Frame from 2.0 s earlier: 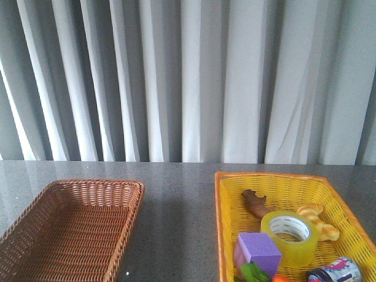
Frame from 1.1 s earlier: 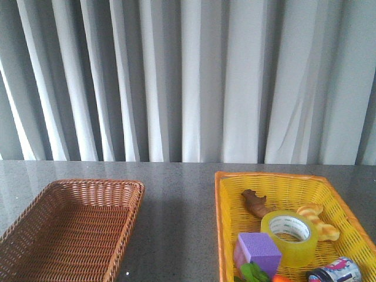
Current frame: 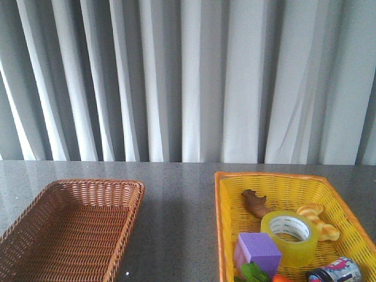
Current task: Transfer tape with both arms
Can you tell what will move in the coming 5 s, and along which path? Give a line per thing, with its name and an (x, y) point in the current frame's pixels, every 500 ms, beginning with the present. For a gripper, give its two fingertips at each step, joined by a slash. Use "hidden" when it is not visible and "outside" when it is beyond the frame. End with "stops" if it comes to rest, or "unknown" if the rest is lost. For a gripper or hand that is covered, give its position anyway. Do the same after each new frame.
yellow tape roll: (289, 238) (289, 238) (289, 238) (289, 238) (273, 222) (233, 183) (183, 198) (168, 250) (177, 256) (179, 256) (182, 256)
robot's right gripper: outside (315, 145)/(351, 139) (294, 213)/(324, 210) (296, 231)/(325, 228) (303, 238)/(312, 237) (287, 161)/(296, 160) (189, 196)/(195, 194) (186, 240)/(192, 236) (184, 243)/(197, 235) (184, 161)/(200, 154) outside

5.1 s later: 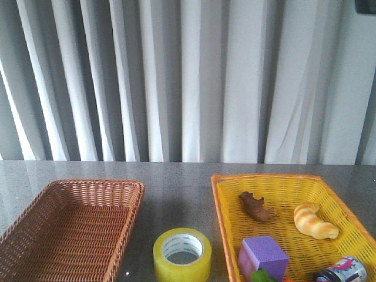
yellow tape roll: (182, 256) (182, 256) (182, 256) (182, 256) (182, 256) (182, 256) (182, 256) (182, 256) (179, 258) (175, 231) (156, 187)
robot's left gripper: outside outside (34, 172)/(45, 177) (109, 162)/(123, 173) (151, 188)/(163, 204) (160, 206)/(172, 221) (163, 219)/(174, 234) (162, 233)/(174, 247) (166, 238)/(171, 244) (170, 222)/(175, 227) (144, 155)/(150, 160)
robot's right gripper: (362, 7)/(363, 7) outside outside outside outside stops

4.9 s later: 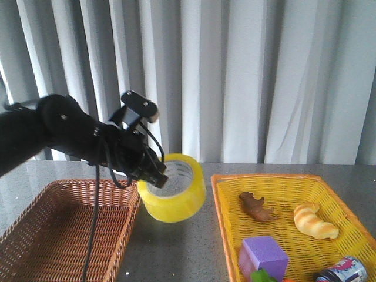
yellow tape roll: (172, 188) (83, 182) (60, 234) (65, 251) (66, 254) stops
robot's left gripper: (157, 167)/(163, 171) (68, 158)/(75, 162) (45, 214)/(52, 217) (48, 233)/(54, 235) (46, 236)/(58, 240) (40, 223)/(56, 227) outside outside outside outside outside

